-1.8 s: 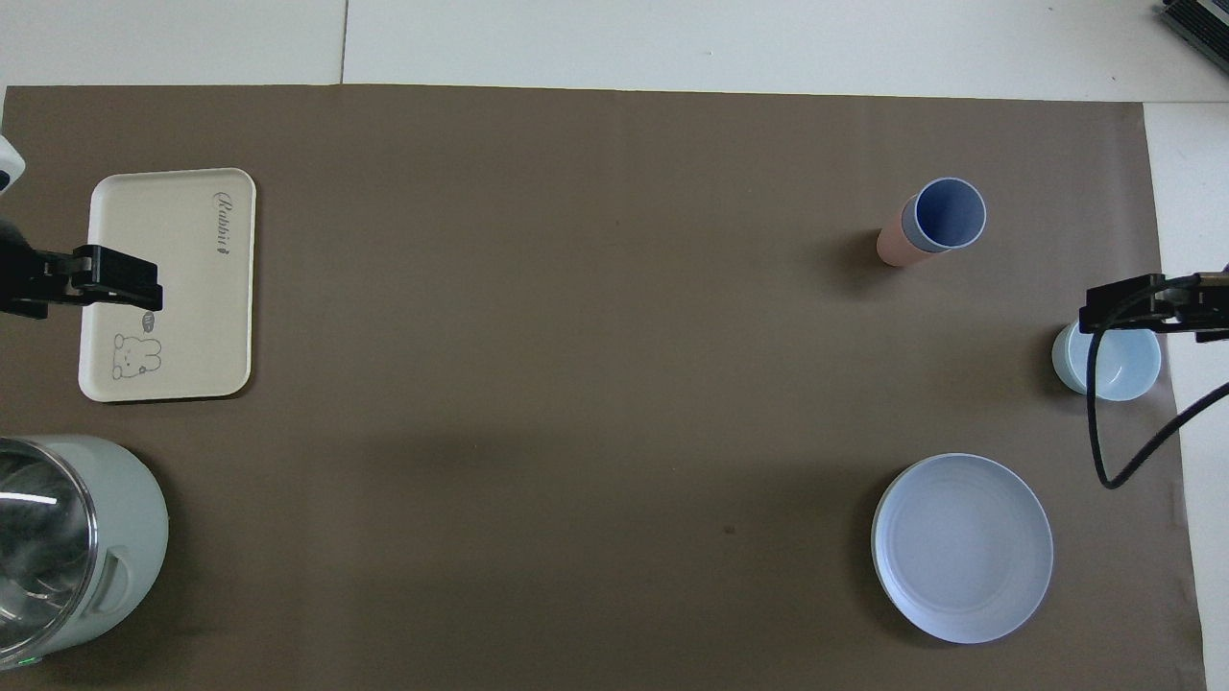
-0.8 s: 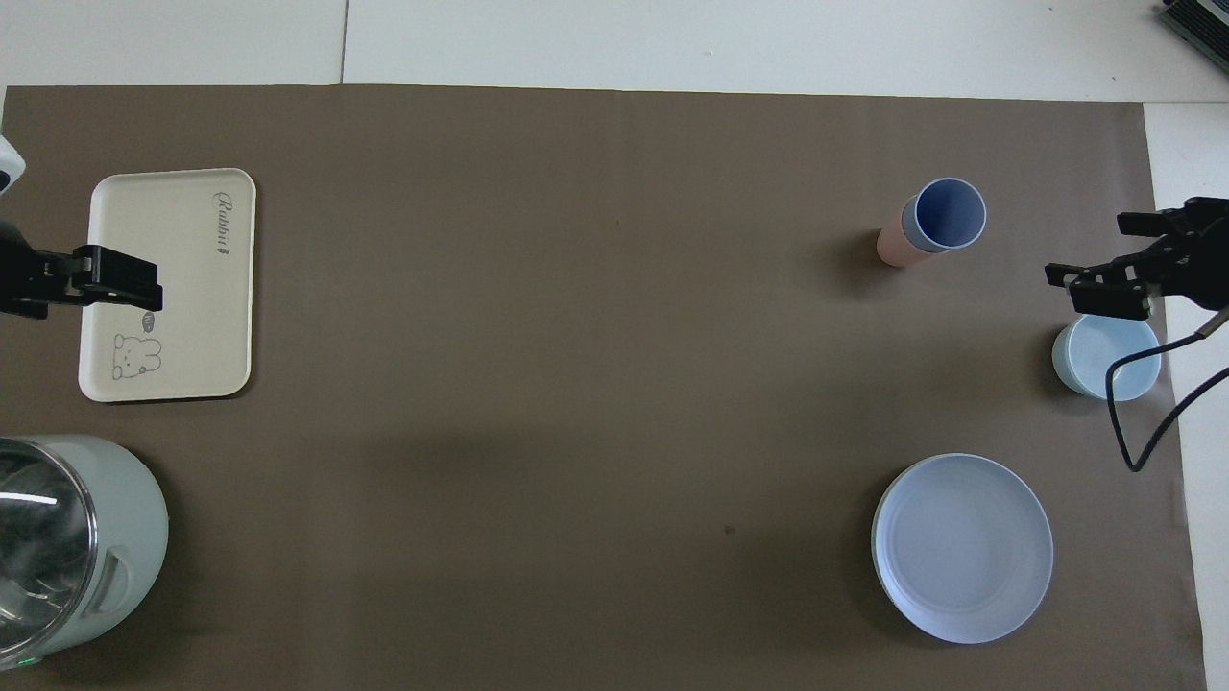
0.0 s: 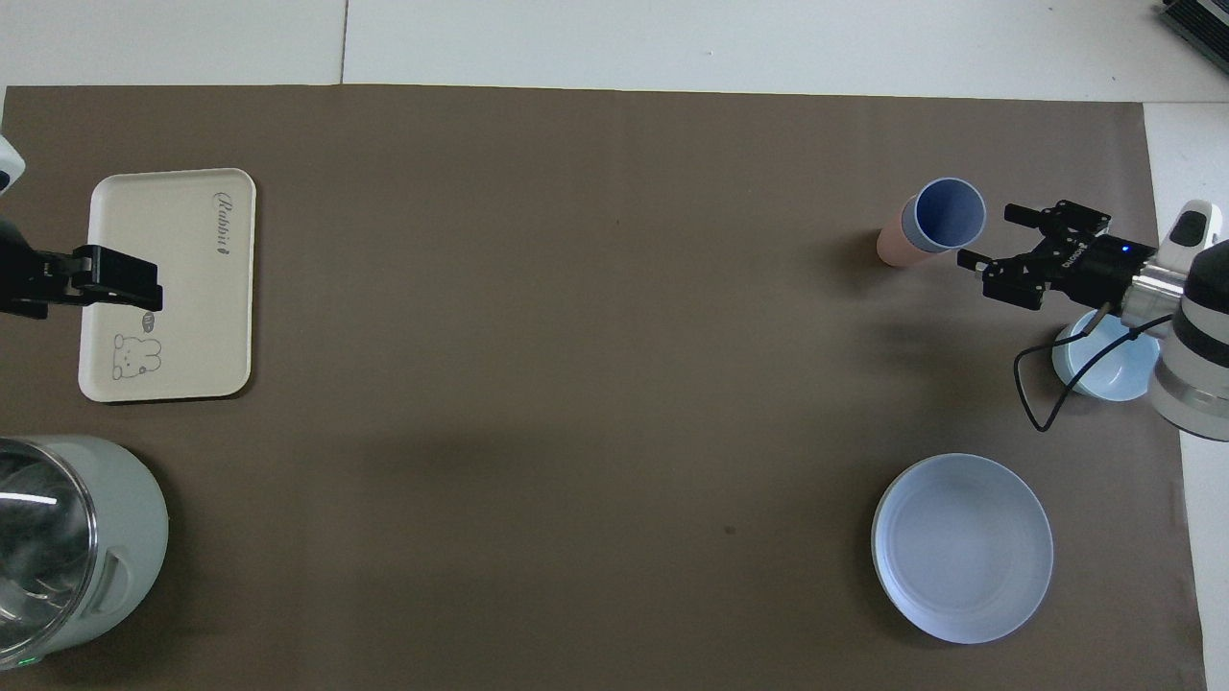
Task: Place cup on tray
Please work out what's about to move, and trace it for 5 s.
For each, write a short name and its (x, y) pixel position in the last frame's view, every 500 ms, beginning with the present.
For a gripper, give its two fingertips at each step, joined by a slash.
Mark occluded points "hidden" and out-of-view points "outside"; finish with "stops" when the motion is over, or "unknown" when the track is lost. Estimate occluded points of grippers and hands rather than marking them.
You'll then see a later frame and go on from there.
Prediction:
blue ribbed cup: (937, 219) (930, 209) (926, 210) (924, 210) (924, 205) (910, 176) (903, 177) (881, 190) (812, 217) (751, 241) (743, 245)
pink cup: (922, 228) (914, 221) (910, 221) (908, 221) (908, 217) (904, 190) (904, 194) (894, 216) (836, 247) (779, 268) (773, 268)
robot's left gripper: (151, 297)/(42, 305) (151, 297)/(42, 305) (151, 297)/(42, 305) (151, 297)/(42, 305) (151, 297)/(42, 305) (149, 301)/(40, 310) (154, 308)/(45, 316) (238, 295)/(157, 312) (507, 196)/(463, 245) (664, 189)/(635, 224) (696, 224)/(666, 251)
robot's right gripper: (1003, 211)/(959, 253) (968, 204)/(925, 247) (943, 204)/(901, 248) (925, 196)/(881, 239) (918, 195)/(879, 233) (911, 166)/(866, 207) (917, 158)/(870, 206) (917, 188)/(870, 242) (842, 212)/(795, 274) (787, 236)/(741, 298) (789, 235)/(742, 296)

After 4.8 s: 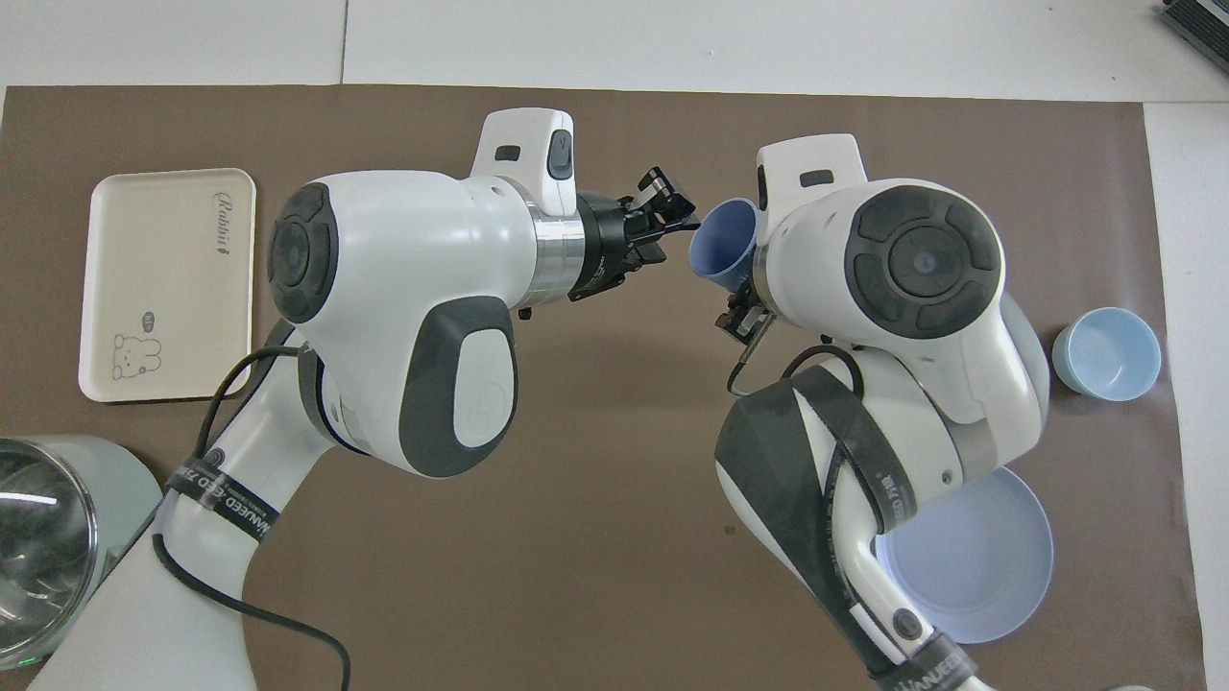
blue ribbed cup: (741, 246) (745, 244) (747, 244) (724, 229) (587, 154) (348, 113) (170, 166) (107, 208) (91, 231) (103, 238) (106, 242)
pink cup: (772, 269) (774, 267) (774, 267) (772, 267) (778, 265) (831, 204) (927, 177) (940, 186) (940, 203) (935, 215) (924, 223)
robot's left gripper: (691, 214)/(660, 245) (714, 238)/(688, 258) (699, 247)/(695, 250) (677, 227)/(674, 230) (530, 144)/(526, 148) (277, 98)/(274, 101) (102, 150)/(98, 153) (29, 205)/(25, 206) (35, 227)/(32, 229) (44, 231)/(41, 232) (47, 236)/(44, 238)
robot's right gripper: (788, 236)/(741, 297) (789, 234)/(742, 296) (788, 235)/(742, 297) (787, 233)/(740, 294) (796, 226)/(748, 287) (853, 168)/(795, 219) (947, 144)/(897, 189) (956, 161)/(907, 198) (951, 182)/(902, 217) (945, 195)/(898, 228) (939, 199)/(892, 232)

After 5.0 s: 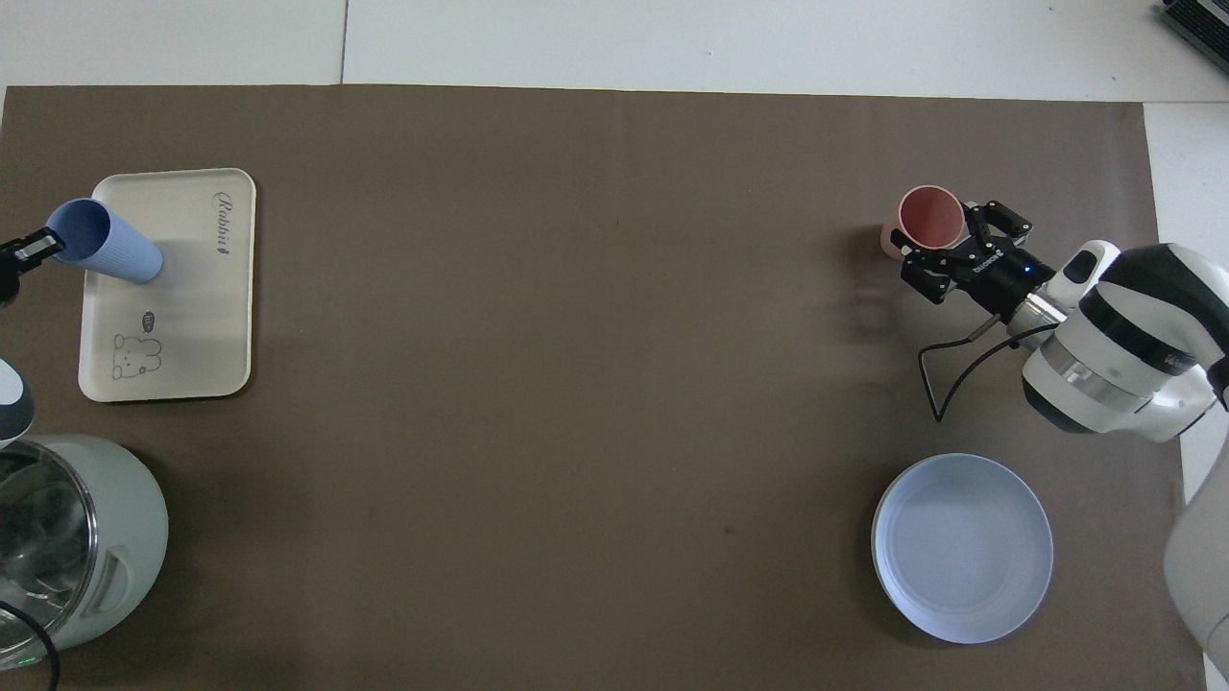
robot's left gripper: (47, 236)/(44, 238) (50, 235)/(38, 241) (65, 228)/(23, 250) (60, 209)/(18, 230) (46, 206)/outside (92, 225)/(25, 223) (116, 251)/(27, 242) (181, 252)/(75, 249) (192, 270)/(85, 270) (190, 273)/(83, 272) (188, 286)/(79, 285)
robot's right gripper: (939, 199)/(892, 232) (955, 190)/(898, 229) (976, 174)/(906, 212) (993, 147)/(927, 202) (1019, 134)/(960, 201) (1073, 197)/(999, 253) (1113, 284)/(1017, 292) (1198, 324)/(1086, 322) (1183, 323)/(1075, 320) (1183, 326)/(1075, 323) (1194, 329)/(1083, 326)

